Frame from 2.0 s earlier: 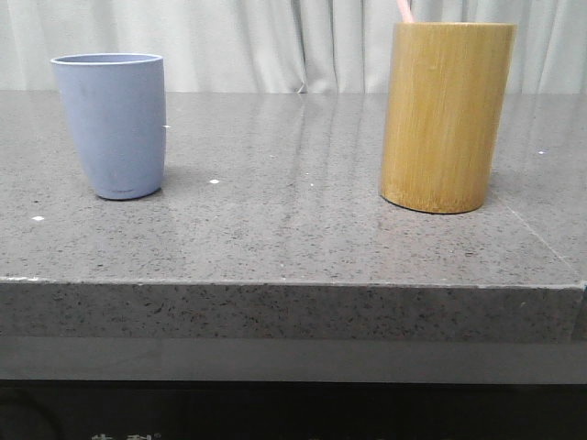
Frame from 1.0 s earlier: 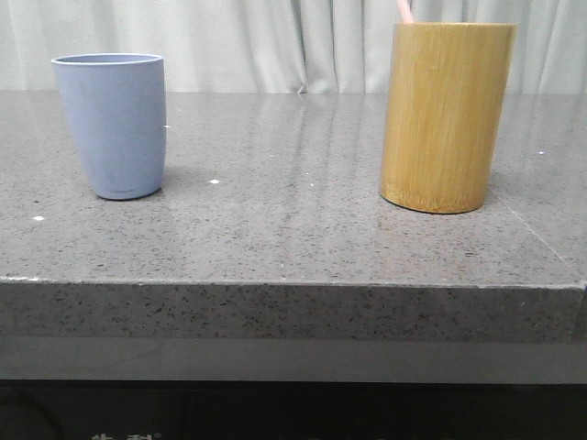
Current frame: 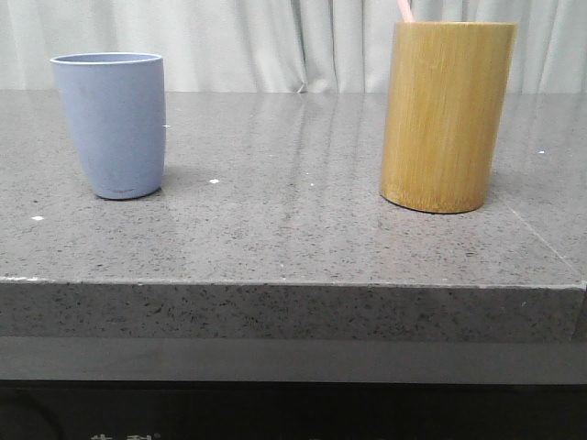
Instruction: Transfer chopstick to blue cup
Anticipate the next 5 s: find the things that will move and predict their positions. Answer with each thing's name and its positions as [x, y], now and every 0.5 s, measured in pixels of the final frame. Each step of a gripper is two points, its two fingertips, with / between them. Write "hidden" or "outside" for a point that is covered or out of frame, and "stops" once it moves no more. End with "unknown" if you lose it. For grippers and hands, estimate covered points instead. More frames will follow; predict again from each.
blue cup: [114, 125] [114, 125] [114, 125] [114, 125] [114, 125] [114, 125] [114, 125] [115, 124] [167, 120] [246, 113] [305, 110]
black gripper: outside outside outside outside outside [52, 5]/[157, 7] [90, 67]/[186, 72] [139, 106]/[182, 111] [204, 105]/[219, 107] [281, 100]/[296, 102] [338, 96]/[353, 98]

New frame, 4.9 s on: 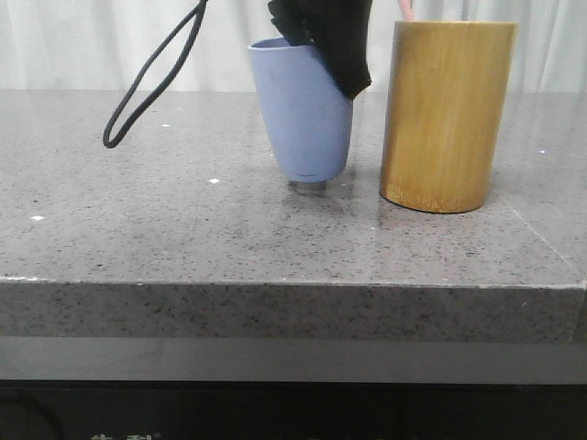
blue cup: [305, 108] [307, 114] [310, 120] stops
pink chopstick: [418, 53] [418, 53] [418, 53] [418, 53] [418, 53] [418, 53] [418, 53] [418, 53] [418, 53] [414, 30] hidden

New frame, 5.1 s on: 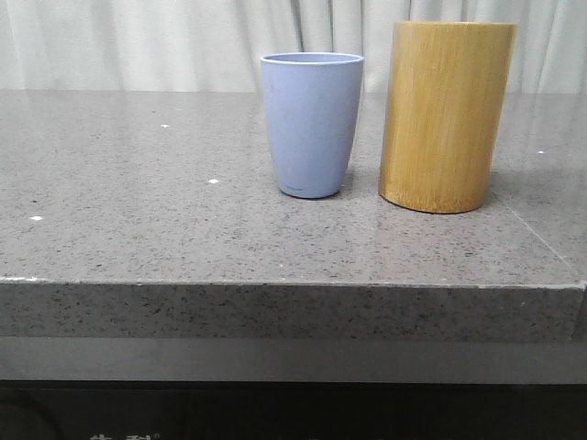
pink chopstick: hidden [310, 2] [300, 25] [291, 47] stops

